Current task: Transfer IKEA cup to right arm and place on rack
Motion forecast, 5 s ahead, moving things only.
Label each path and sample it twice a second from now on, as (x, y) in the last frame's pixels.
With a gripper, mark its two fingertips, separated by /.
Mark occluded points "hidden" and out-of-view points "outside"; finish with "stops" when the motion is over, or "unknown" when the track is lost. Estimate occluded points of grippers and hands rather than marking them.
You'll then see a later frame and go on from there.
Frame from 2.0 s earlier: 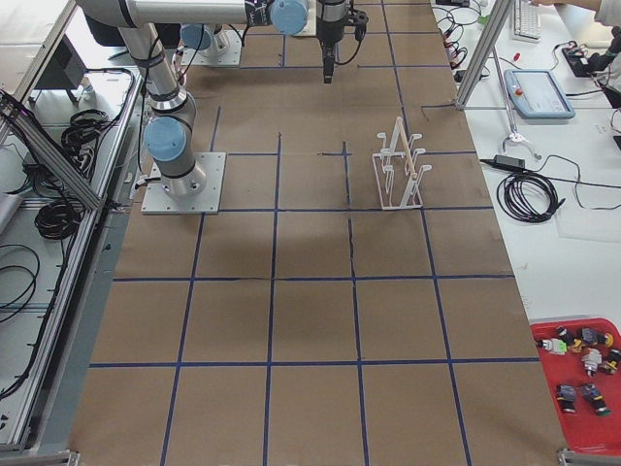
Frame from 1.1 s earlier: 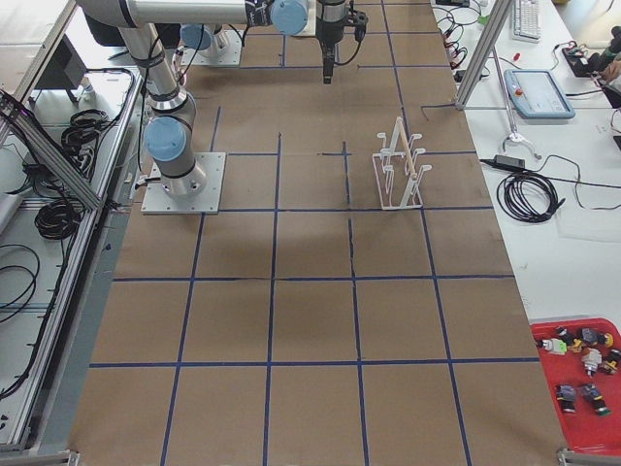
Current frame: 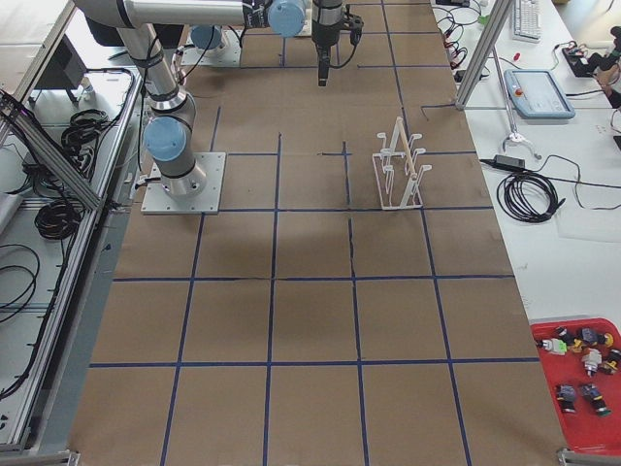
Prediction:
robot's left gripper: outside outside outside/(322, 1) (325, 11)/(325, 21) (326, 20)/(326, 30) (326, 21)/(326, 31) (326, 26)/(326, 29) (325, 12)/(325, 12) outside outside outside
robot's right gripper: (324, 66)/(322, 85) (322, 66)/(321, 85) (322, 66)/(321, 85) (322, 66)/(321, 86) (322, 67)/(321, 86) (323, 66)/(322, 86) (323, 66)/(322, 85) (324, 62)/(322, 82) (330, 47)/(329, 70) (342, 44)/(341, 68) (365, 35)/(360, 63)

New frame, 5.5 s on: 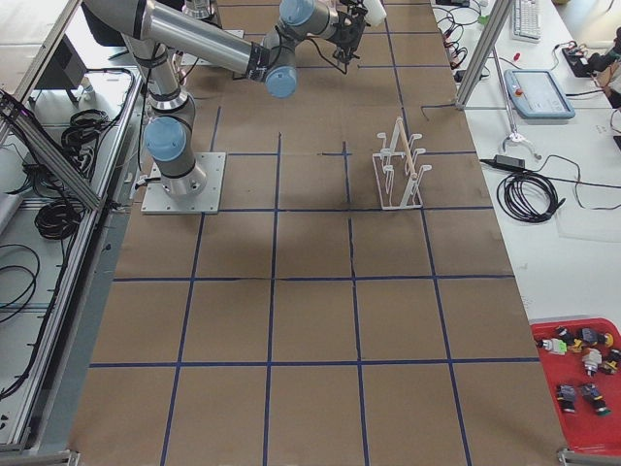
white cup: (375, 11) (367, 28) (365, 34) (364, 38) stops
robot's left gripper: (368, 15)/(368, 16) (359, 35)/(359, 35) (359, 41)/(359, 41) (357, 44)/(357, 44) stops
robot's right gripper: (369, 29)/(359, 57) (368, 37)/(355, 63) (370, 40)/(357, 65) (365, 42)/(353, 66) (364, 43)/(352, 66) (369, 40)/(357, 63) stops

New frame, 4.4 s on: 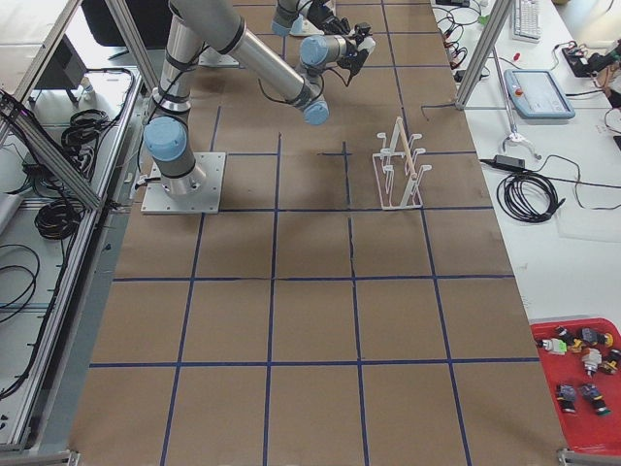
white cup: (364, 41) (363, 40) (363, 40) (364, 40) (366, 40) (386, 47) (402, 57) (418, 68) (427, 81) (429, 95) (429, 107)
robot's left gripper: (356, 46)/(356, 46) (356, 45)/(356, 46) (358, 44)/(355, 46) (358, 41)/(353, 46) (356, 37)/(348, 43) (356, 25)/(346, 34) (356, 13)/(348, 21) (357, 9)/(355, 19) (349, 1)/(350, 11) outside/(341, 5) outside/(338, 3)
robot's right gripper: (371, 35)/(359, 58) (372, 35)/(361, 55) (371, 36)/(362, 52) (370, 34)/(361, 51) (376, 33)/(367, 51) (394, 35)/(386, 54) (407, 41)/(406, 63) (423, 60)/(427, 81) (433, 72)/(439, 91) (435, 89)/(441, 106) (434, 102)/(440, 119)

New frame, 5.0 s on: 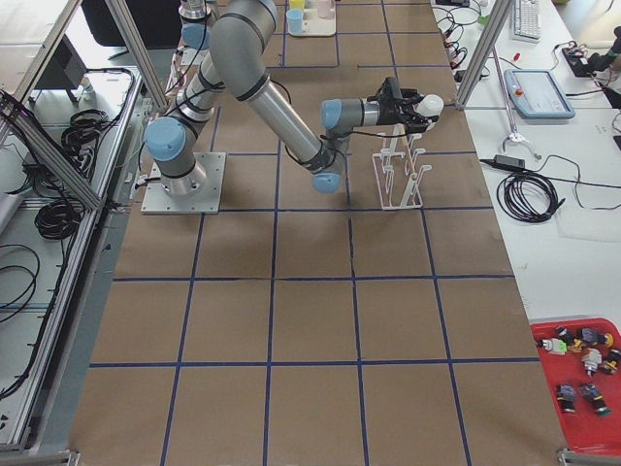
white cup: (429, 107) (427, 113) (425, 117) (425, 120) (426, 121) (426, 121) (428, 121) (423, 133) (416, 147) stops
robot's left gripper: outside/(339, 3) outside/(330, 4) outside outside outside (293, 0)/(293, 10) (298, 12)/(297, 23) (298, 19)/(297, 29) (297, 20)/(296, 31) (297, 21)/(296, 31) (296, 27)/(296, 29)
robot's right gripper: (434, 101)/(441, 118) (431, 109)/(437, 125) (430, 115)/(436, 130) (429, 115)/(435, 130) (428, 117)/(434, 133) (431, 116)/(437, 131) (431, 117)/(438, 132) (430, 116)/(437, 131) (427, 112)/(436, 133) (430, 103)/(440, 124) (425, 68)/(438, 89)

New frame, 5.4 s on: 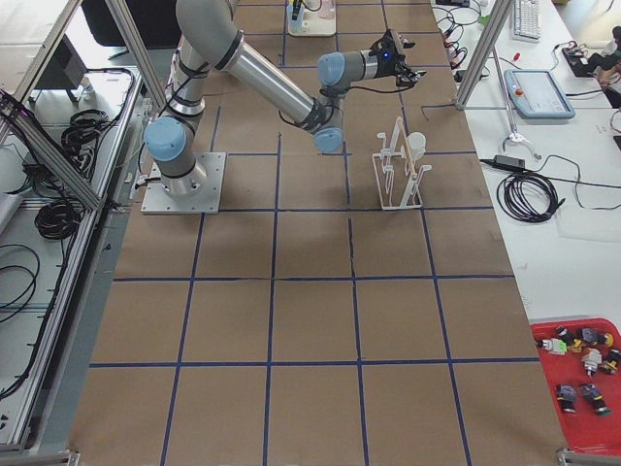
light blue cup: (294, 16) hidden hidden hidden hidden (392, 1) (386, 9) (379, 18) (376, 24) (374, 29) (374, 32)
robot's left gripper: (296, 22)/(296, 22) outside outside outside outside (385, 2)/(385, 3) (383, 22)/(383, 22) (370, 28)/(369, 28) (366, 34)/(366, 34) stops
robot's right gripper: (415, 45)/(424, 72) (402, 39)/(400, 69) (389, 35)/(380, 61) (382, 31)/(372, 56) (381, 32)/(371, 57) (379, 30)/(370, 55) (377, 32)/(366, 55) (375, 34)/(364, 57) (375, 34)/(364, 58) (376, 30)/(366, 54) (375, 29)/(365, 53)

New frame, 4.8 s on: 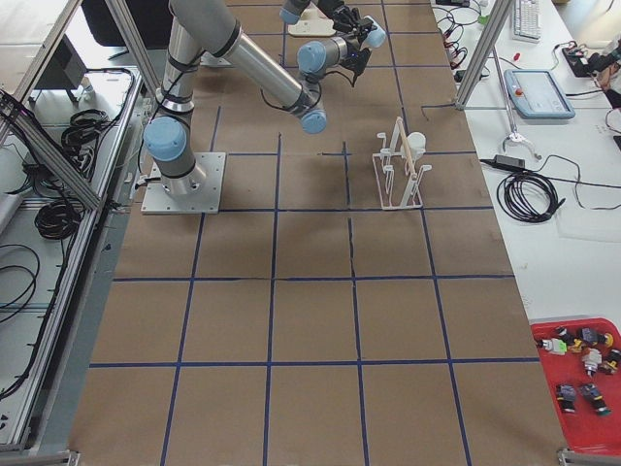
light blue cup: (374, 32) (374, 32) (374, 32) (374, 32) (374, 32) (374, 32) (374, 33) (374, 33) (379, 33) (383, 32) (404, 42)
robot's left gripper: (365, 37)/(365, 37) (365, 37)/(364, 37) (365, 37)/(364, 37) (365, 37)/(365, 37) (365, 37)/(365, 38) (365, 37)/(365, 38) (365, 37)/(365, 38) (365, 36)/(365, 37) (369, 30)/(359, 37) (364, 22)/(352, 31) (357, 10)/(349, 17)
robot's right gripper: (375, 29)/(365, 53) (376, 30)/(365, 53) (378, 29)/(367, 52) (382, 27)/(371, 50) (383, 26)/(372, 49) (382, 26)/(371, 49) (381, 28)/(371, 47) (380, 28)/(372, 45) (381, 28)/(373, 45) (389, 24)/(381, 42) (409, 31)/(403, 50)

